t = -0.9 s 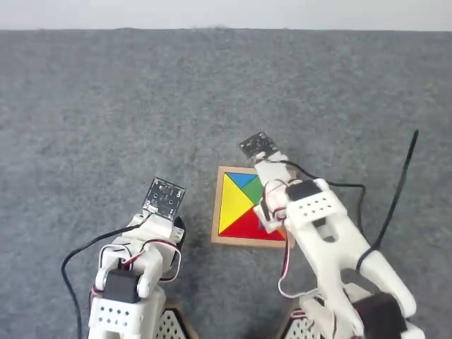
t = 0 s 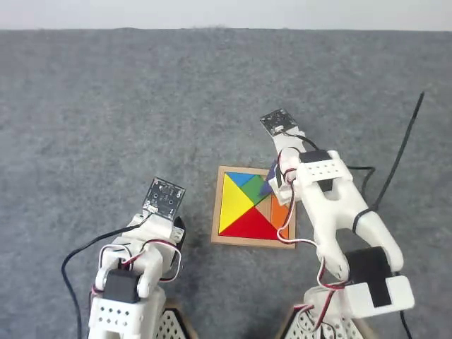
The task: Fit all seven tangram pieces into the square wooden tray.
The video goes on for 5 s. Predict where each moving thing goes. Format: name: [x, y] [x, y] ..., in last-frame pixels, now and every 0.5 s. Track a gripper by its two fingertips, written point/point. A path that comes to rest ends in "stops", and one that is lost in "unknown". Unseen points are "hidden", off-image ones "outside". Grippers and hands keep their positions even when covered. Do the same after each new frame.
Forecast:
right gripper: [279, 179]/[286, 177] [261, 179]/[268, 177] [262, 177]/[269, 174] [264, 178]/[271, 175] [292, 170]/[299, 168] [287, 174]/[294, 172] [282, 177]/[289, 175] [279, 182]/[286, 180] [285, 190]/[292, 188] [292, 206]/[299, 203] [302, 219]/[309, 218]

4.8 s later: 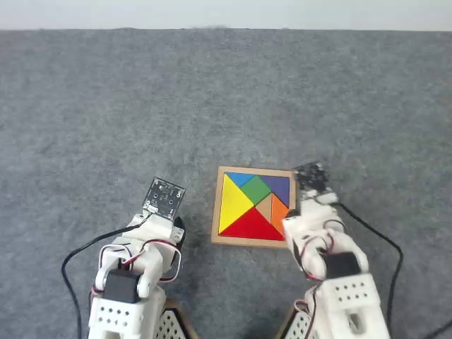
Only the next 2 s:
right gripper: [298, 216]/[305, 214] [309, 224]/[316, 223] stops

